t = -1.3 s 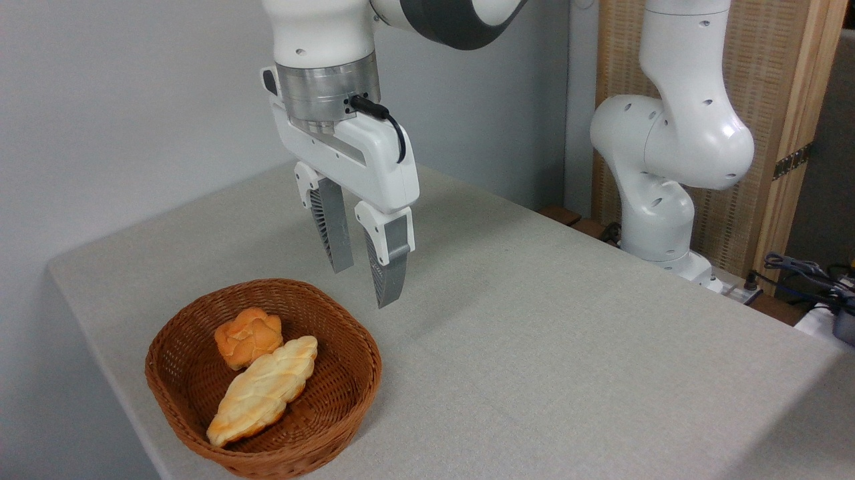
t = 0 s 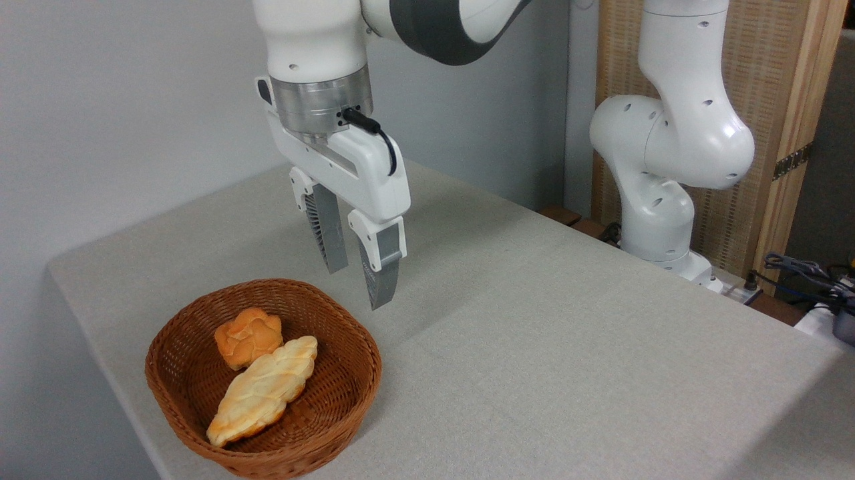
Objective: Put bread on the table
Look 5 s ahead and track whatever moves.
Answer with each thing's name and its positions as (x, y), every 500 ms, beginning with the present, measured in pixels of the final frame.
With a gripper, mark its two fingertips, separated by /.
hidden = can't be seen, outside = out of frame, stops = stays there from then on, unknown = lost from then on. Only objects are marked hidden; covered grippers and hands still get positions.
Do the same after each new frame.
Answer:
round orange bread roll: (248, 339) (248, 339) (248, 339) (248, 339) (248, 340) (245, 342) (273, 321) (319, 304) (368, 288) (401, 283) (407, 291)
robot gripper: (338, 269)/(381, 305) (289, 285)/(332, 320) (245, 302)/(283, 336) (238, 319)/(274, 349) (244, 325)/(273, 352) (244, 327)/(265, 348) (268, 301)/(291, 320) (314, 285)/(334, 302) (363, 274)/(378, 288) (394, 267)/(407, 285) (368, 270)/(392, 298)

